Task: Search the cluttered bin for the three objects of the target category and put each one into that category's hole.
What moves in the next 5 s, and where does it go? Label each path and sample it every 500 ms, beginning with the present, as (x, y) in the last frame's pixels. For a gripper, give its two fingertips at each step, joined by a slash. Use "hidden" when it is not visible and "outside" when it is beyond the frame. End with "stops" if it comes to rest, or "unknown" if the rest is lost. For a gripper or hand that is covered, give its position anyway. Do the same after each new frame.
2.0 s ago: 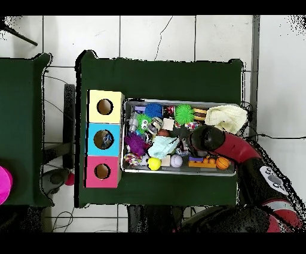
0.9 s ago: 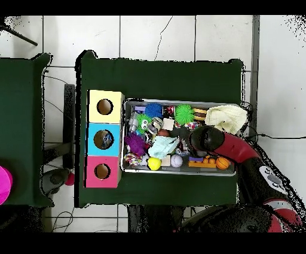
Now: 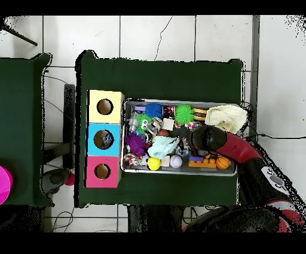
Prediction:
gripper: (183, 144)/(187, 143) (185, 142)/(185, 142) (182, 143)/(182, 143) (178, 145)/(178, 145) (172, 147)/(179, 145) (172, 147)/(180, 145) (174, 149)/(182, 146) (182, 147)/(189, 143) (195, 141)/(202, 136) (198, 141)/(205, 135) (187, 143)/(195, 140)

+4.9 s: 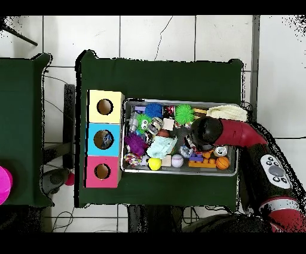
crushed silver-blue can: (186, 150) (185, 150) (185, 150) (185, 150) (186, 150) (186, 150) (186, 150) (187, 149) (188, 148) (191, 147) (195, 147)
crushed red can: (199, 149) (199, 149) (199, 149) (199, 149) (199, 149) (199, 149) (199, 149) (200, 149) (202, 149) (205, 148) (210, 147)
gripper: (190, 143)/(197, 139) (175, 144)/(183, 141) (174, 150)/(181, 146) (182, 153)/(189, 149) (185, 152)/(192, 147) (187, 149)/(194, 145) (186, 149)/(193, 145) (186, 149)/(193, 144) (186, 148)/(193, 143) (190, 148)/(197, 143) (195, 147)/(202, 143)

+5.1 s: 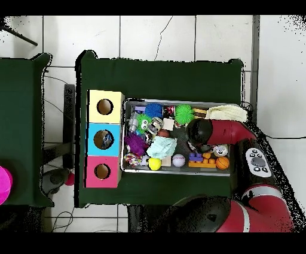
crushed silver-blue can: (196, 147) hidden hidden hidden hidden hidden (187, 142) (176, 138) (164, 134) (155, 126) hidden
crushed red can: (211, 147) (216, 149) (217, 150) (217, 150) (218, 151) (217, 151) (216, 151) (216, 151) (217, 151) hidden hidden
gripper: (195, 147)/(203, 143) (197, 149)/(204, 145) (198, 150)/(205, 146) (200, 151)/(205, 148) (201, 151)/(205, 149) (194, 150)/(199, 149) (179, 142)/(184, 142) (171, 135)/(177, 134) (158, 138)/(164, 137) (156, 129)/(162, 128) (149, 107)/(155, 108)

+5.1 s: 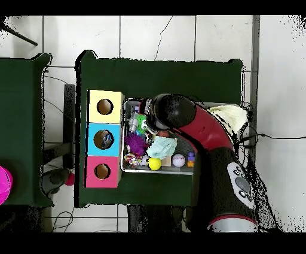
gripper: (148, 106)/(154, 107) (137, 112)/(142, 114) (121, 119)/(126, 120) (115, 122)/(121, 124) (117, 124)/(123, 126) (120, 125)/(126, 127) (120, 125)/(126, 127) (120, 126)/(126, 128) (118, 130)/(124, 131) (117, 129)/(123, 131) (114, 128)/(120, 130)

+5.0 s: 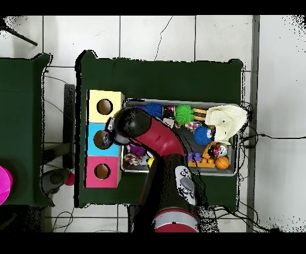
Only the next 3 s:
gripper: (115, 128)/(120, 130) (105, 130)/(110, 132) (99, 132)/(104, 134) (104, 134)/(109, 136) (103, 134)/(112, 137) (103, 135)/(112, 139) (105, 139)/(114, 142)

